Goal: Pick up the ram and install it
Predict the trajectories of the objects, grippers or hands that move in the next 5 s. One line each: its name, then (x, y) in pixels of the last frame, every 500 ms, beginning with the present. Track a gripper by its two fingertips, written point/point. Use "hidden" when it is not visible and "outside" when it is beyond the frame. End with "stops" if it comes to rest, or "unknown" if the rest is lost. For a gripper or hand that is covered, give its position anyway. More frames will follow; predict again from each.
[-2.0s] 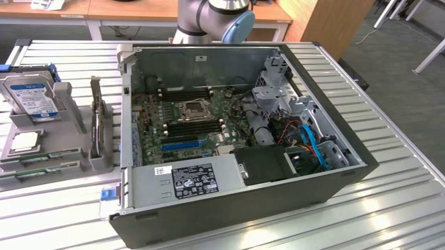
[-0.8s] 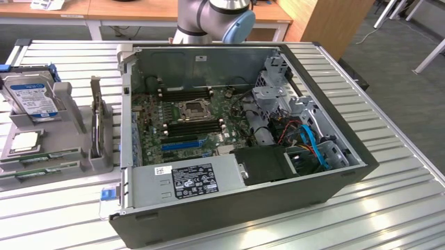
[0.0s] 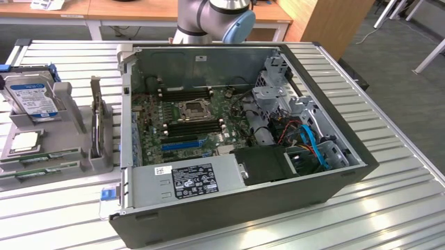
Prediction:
black robot gripper: outside outside outside outside outside outside outside outside (4, 104)/(0, 106) (6, 108)/(1, 110) (9, 111)/(3, 114)

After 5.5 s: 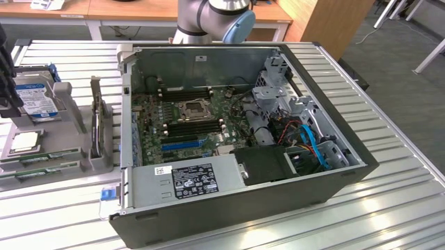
black robot gripper: (12, 115)/(5, 118) (18, 123)/(11, 125) (21, 126)/(14, 128) (21, 126)/(14, 128) (20, 128)/(13, 130) (19, 130)/(12, 132) (19, 132)/(12, 133) (20, 133)/(13, 134) (20, 134)/(13, 135) stops

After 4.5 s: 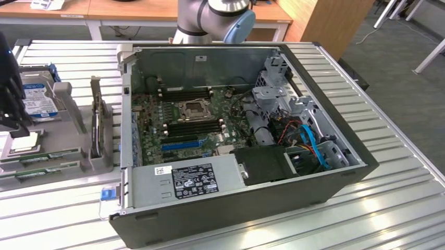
black robot gripper: (21, 135)/(14, 136) (22, 136)/(15, 137) (23, 137)/(16, 139) (25, 139)/(18, 140) (26, 140)/(19, 141) (27, 141)/(20, 142) (28, 142)/(21, 144) stops

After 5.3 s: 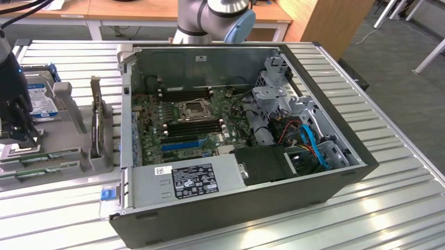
black robot gripper: (29, 145)/(22, 147) (28, 148)/(21, 149) (27, 150)/(20, 152) (26, 151)/(20, 153) (26, 151)/(20, 153) (26, 152)/(20, 154) (27, 152)/(20, 154) (28, 153)/(21, 155) (29, 155)/(23, 157) (30, 157)/(25, 159) (31, 159)/(26, 161)

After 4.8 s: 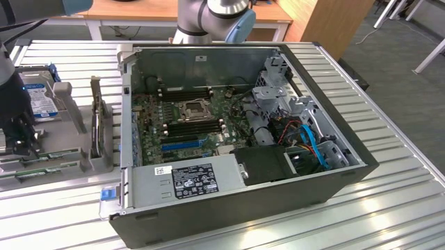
black robot gripper: (31, 158)/(26, 160) (32, 159)/(26, 161) (32, 160)/(26, 162) (32, 161)/(26, 163) (31, 162)/(26, 164) (31, 163)/(26, 165) (32, 164)/(28, 166) (34, 166)/(29, 168) (36, 168)/(31, 170) (38, 170)/(34, 172) (39, 170)/(35, 173)

